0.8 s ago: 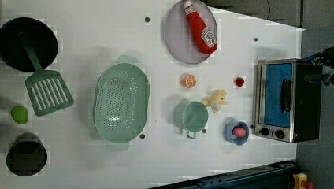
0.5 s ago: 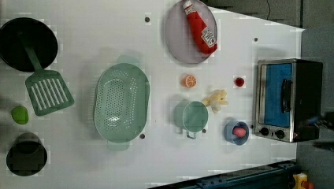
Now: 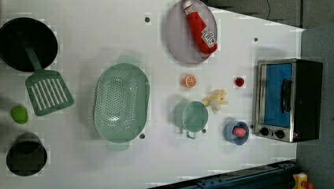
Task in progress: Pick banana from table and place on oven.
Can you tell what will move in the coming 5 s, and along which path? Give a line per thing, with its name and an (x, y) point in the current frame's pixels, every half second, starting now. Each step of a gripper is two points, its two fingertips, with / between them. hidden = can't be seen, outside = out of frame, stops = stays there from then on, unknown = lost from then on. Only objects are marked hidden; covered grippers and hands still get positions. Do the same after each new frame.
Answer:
peeled toy banana: (216, 100) (216, 100) (216, 100) (216, 100) (220, 99) (246, 92) (272, 85) (296, 79) (303, 87) (310, 95) (313, 97)
black robot gripper: outside (268, 89)/(281, 109) (236, 92)/(249, 109) (216, 98)/(228, 112) (209, 102)/(220, 114) (235, 96)/(245, 106) (262, 89)/(270, 99) (286, 84)/(293, 93) (293, 92)/(300, 100) (300, 99)/(307, 106) (305, 99)/(310, 107)

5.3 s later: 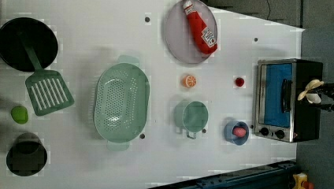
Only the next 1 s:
black robot gripper: (306, 92)/(309, 104) (315, 94)/(320, 108) outside

